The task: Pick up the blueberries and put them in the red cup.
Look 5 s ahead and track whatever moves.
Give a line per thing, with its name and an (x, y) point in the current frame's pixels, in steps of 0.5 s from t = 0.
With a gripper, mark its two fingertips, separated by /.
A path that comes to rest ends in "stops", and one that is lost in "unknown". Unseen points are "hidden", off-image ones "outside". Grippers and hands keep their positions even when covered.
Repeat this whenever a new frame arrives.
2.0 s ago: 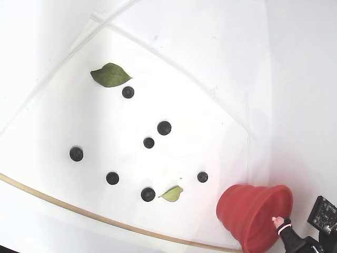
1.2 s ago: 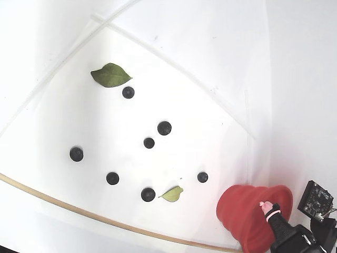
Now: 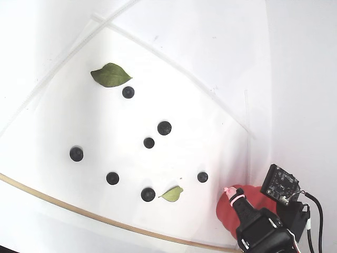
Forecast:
black gripper with pink tips: (227, 190)/(235, 193) (217, 187)/(226, 192) (206, 185)/(217, 191) (200, 182)/(212, 189) (197, 179)/(210, 187) (199, 172)/(211, 180) (197, 167)/(209, 177) (194, 166)/(206, 177) stops

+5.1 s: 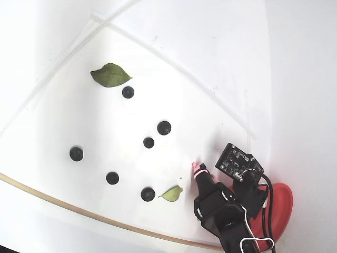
black gripper with pink tips: (195, 165)/(206, 176) (194, 166)/(206, 176) (193, 167)/(205, 177) (193, 169)/(203, 178) (194, 173)/(204, 180) (202, 174)/(211, 180) (213, 175)/(222, 180) (224, 177)/(232, 182) (235, 182)/(242, 187) (246, 189)/(253, 193) (254, 197)/(260, 200)

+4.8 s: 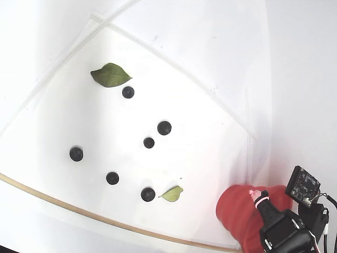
black gripper with pink tips: (253, 193)/(259, 196) (256, 203)/(262, 207) (259, 214)/(265, 217) (261, 222)/(266, 225) (262, 219)/(267, 220) (269, 208)/(273, 208) (266, 199)/(271, 198) (253, 193)/(257, 192) (238, 187)/(243, 186) (222, 181)/(228, 180) (206, 174)/(212, 173)

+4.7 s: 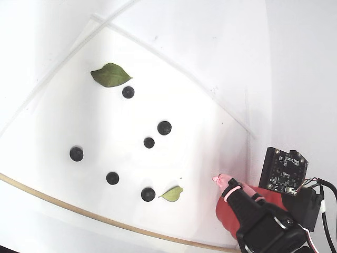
black gripper with pink tips: (216, 179)/(222, 177) (199, 172)/(205, 170) (183, 165)/(190, 163) (173, 158)/(180, 156) (163, 152)/(170, 150) (155, 145)/(163, 142) (154, 134)/(163, 133) (152, 127)/(162, 127) (150, 123)/(159, 123) stops

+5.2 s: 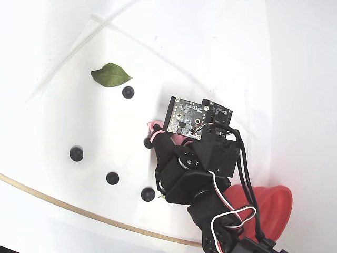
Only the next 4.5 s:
black gripper with pink tips: (151, 125)/(158, 124) (154, 129)/(162, 129) (173, 138)/(180, 138) (191, 147)/(197, 147) (209, 157)/(215, 155) (221, 167)/(227, 166) (233, 178)/(239, 177) (245, 188)/(251, 188) (254, 200)/(259, 199) (257, 211)/(262, 210)

